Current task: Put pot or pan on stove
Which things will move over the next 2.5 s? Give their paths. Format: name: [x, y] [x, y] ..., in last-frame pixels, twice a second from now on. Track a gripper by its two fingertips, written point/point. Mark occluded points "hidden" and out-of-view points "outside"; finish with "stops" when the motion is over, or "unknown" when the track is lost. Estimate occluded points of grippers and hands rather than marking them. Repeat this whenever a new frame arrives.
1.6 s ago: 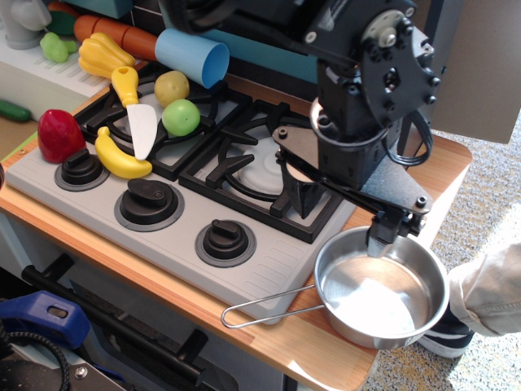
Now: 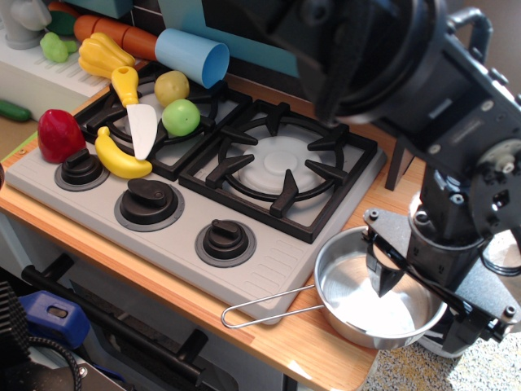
steel pan with wire handle: [379, 288] [379, 288] [369, 276] [344, 235] [321, 176] [292, 158]
black robot gripper: [380, 296]/[449, 351] [371, 320]/[432, 370] [383, 321]/[418, 351] [385, 280]/[396, 294] [343, 216]/[349, 228] [295, 190]/[300, 201]

